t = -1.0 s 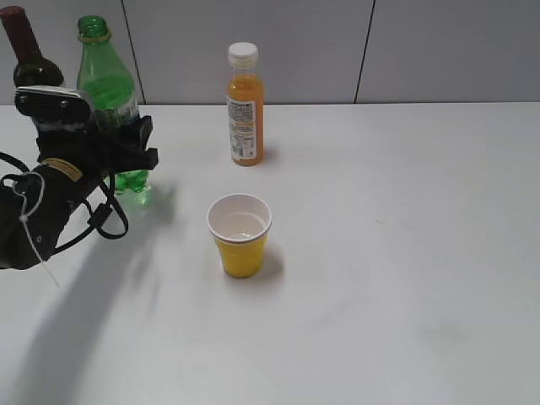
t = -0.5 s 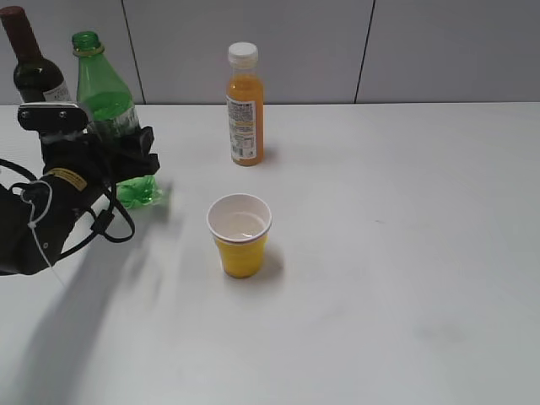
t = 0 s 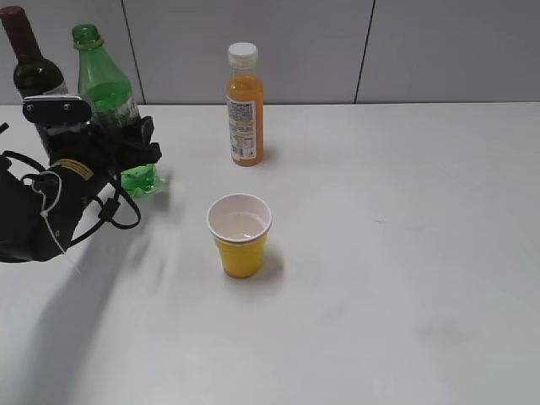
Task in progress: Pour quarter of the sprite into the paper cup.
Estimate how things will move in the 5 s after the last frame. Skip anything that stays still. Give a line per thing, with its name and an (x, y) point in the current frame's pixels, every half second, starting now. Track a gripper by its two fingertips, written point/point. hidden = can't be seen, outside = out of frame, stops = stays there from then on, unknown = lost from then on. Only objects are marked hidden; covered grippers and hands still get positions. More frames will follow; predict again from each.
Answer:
robot's left gripper: (98, 122)/(130, 120) (103, 121)/(143, 120) (93, 111)/(139, 110) (75, 125)/(124, 127) (39, 109)/(92, 112) (3, 115)/(55, 119) outside/(22, 92) outside outside outside outside

